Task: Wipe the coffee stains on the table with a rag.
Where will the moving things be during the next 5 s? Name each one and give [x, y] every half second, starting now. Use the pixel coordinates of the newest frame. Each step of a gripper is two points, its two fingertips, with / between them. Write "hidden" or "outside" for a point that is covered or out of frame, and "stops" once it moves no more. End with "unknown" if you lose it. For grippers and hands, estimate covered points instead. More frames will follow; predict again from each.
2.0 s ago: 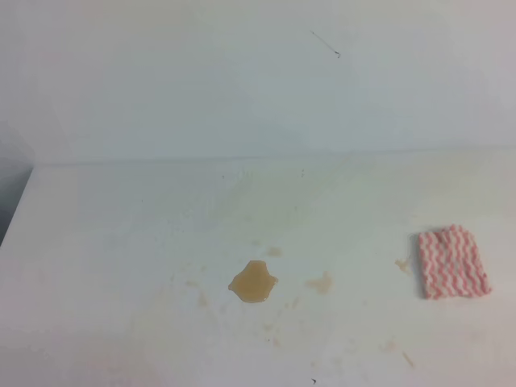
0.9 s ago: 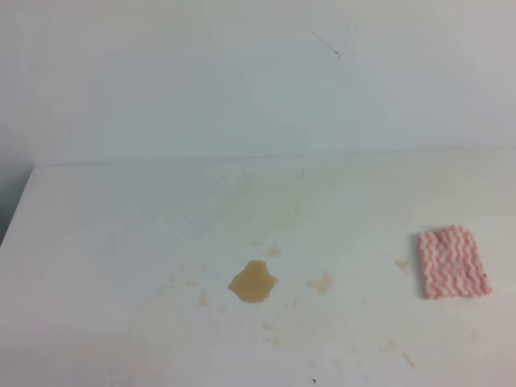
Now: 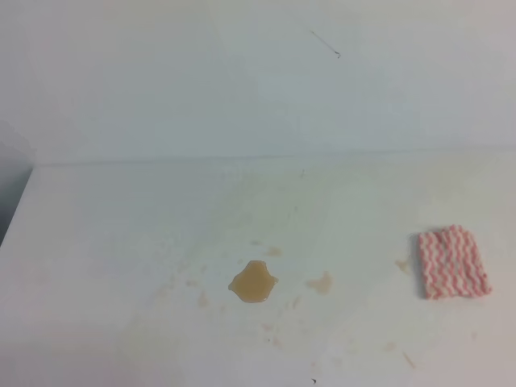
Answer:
pink and white striped rag: [453, 264] [453, 264] [453, 264] [453, 264] [453, 264] [400, 271] [294, 267] [245, 282] [233, 275] [202, 303] [192, 312]
robot's right gripper: outside outside outside [467, 230]/outside [430, 258]/[477, 249] [405, 265]/[405, 265] [289, 257]/[289, 257] [233, 290]/[233, 290] [230, 279]/[231, 279] [172, 297]/[208, 270] [160, 325]/[199, 292]

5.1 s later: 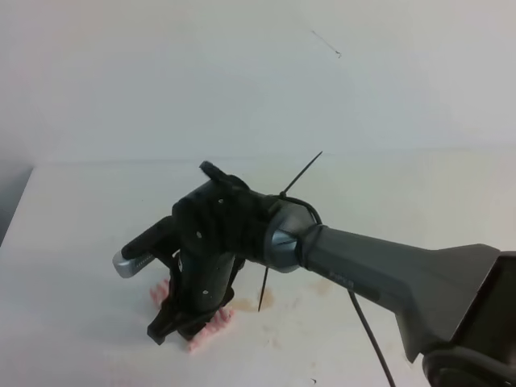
pink and white striped rag: [192, 312] [236, 293] [280, 273] [368, 274] [420, 267] [423, 288] [422, 293] stops
robot's right gripper: [169, 328]/[198, 302] [235, 309]/[235, 308] [286, 292]/[286, 292] [356, 282]/[356, 282] [421, 262]/[430, 258] [424, 262]/[477, 241] [499, 223]/[507, 220] outside outside outside outside

